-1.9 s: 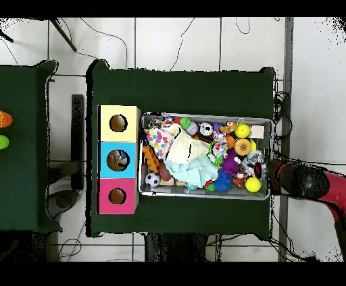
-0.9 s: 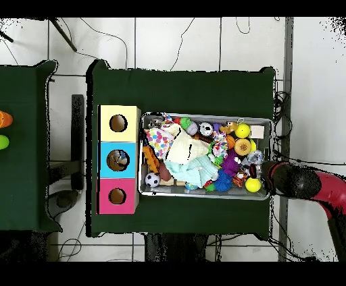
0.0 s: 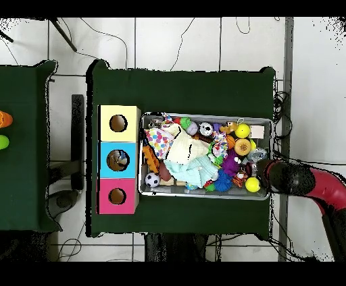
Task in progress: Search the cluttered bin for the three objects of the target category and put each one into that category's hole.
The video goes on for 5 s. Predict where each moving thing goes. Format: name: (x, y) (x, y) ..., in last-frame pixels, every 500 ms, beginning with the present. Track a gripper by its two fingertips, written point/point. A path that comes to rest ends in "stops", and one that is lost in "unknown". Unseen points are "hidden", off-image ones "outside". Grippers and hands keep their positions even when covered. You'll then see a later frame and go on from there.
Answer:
gripper: (245, 164)/(254, 163) (247, 161)/(256, 160) (248, 156)/(257, 156) (253, 155)/(263, 154) (251, 155)/(260, 154) (244, 155)/(253, 154) (240, 153)/(249, 153) (241, 153)/(250, 153) (250, 153)/(260, 153) (257, 152)/(267, 152) (251, 153)/(260, 153)

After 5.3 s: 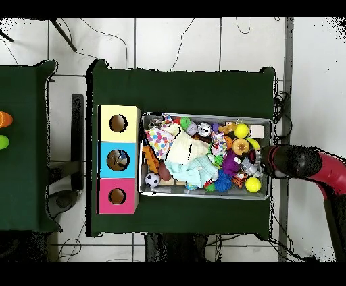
gripper: (248, 154)/(257, 154) (245, 155)/(254, 155) (246, 154)/(255, 154) (245, 153)/(254, 153) (245, 153)/(252, 153) (249, 151)/(249, 151) (249, 151)/(249, 151) (249, 151)/(249, 151) (249, 152)/(249, 152) (248, 155)/(248, 155) (247, 157)/(247, 157)

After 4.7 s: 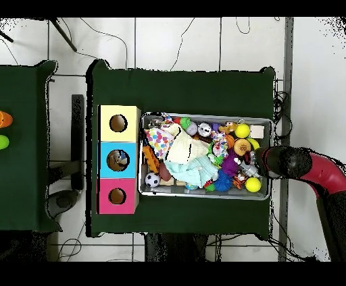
gripper: (248, 156)/(248, 156) (247, 157)/(247, 157) (246, 157)/(246, 157) (246, 157)/(246, 157) (247, 158)/(247, 158) (249, 158)/(249, 158) (252, 158)/(252, 158) (254, 159)/(254, 159) (256, 160)/(256, 160) (258, 160)/(258, 160) (260, 161)/(260, 161)

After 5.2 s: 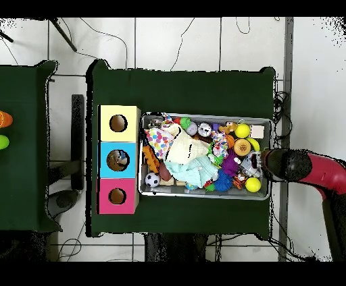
gripper: (259, 159)/(259, 159) (257, 159)/(257, 159) (257, 158)/(257, 158) (256, 158)/(257, 158) (255, 158)/(258, 158) (255, 158)/(258, 158) (252, 158)/(262, 157) (256, 158)/(266, 158) (253, 161)/(263, 161) (245, 165)/(254, 164) (244, 165)/(254, 165)

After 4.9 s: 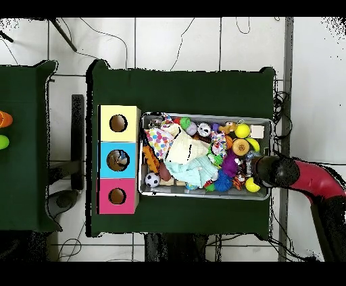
clear plastic bottle: (253, 158) (253, 158) (254, 157) (254, 156) (255, 153) (255, 153) (255, 153) (255, 152) (256, 149) stops
gripper: (244, 165)/(254, 165) (245, 165)/(254, 165) (246, 165)/(256, 164) (249, 163)/(259, 163) (250, 160)/(260, 160) (250, 160)/(259, 160) (250, 160)/(260, 160) (252, 160)/(261, 160) (260, 159)/(260, 159) (259, 156)/(259, 156) (255, 162)/(255, 162)

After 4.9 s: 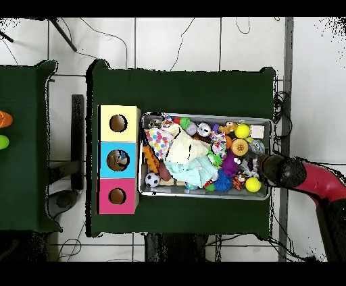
clear plastic bottle: (256, 147) (256, 148) (254, 151) (254, 152) (254, 153) (253, 154) (253, 153) (253, 154) (253, 152) stops
gripper: (255, 161)/(255, 161) (252, 163)/(252, 163) (252, 161)/(252, 161) (254, 162)/(254, 162) (257, 161)/(257, 161) (251, 162)/(251, 162) (248, 158)/(248, 158) (248, 158)/(250, 158) (245, 158)/(254, 158) (247, 158)/(256, 158) (254, 156)/(263, 157)

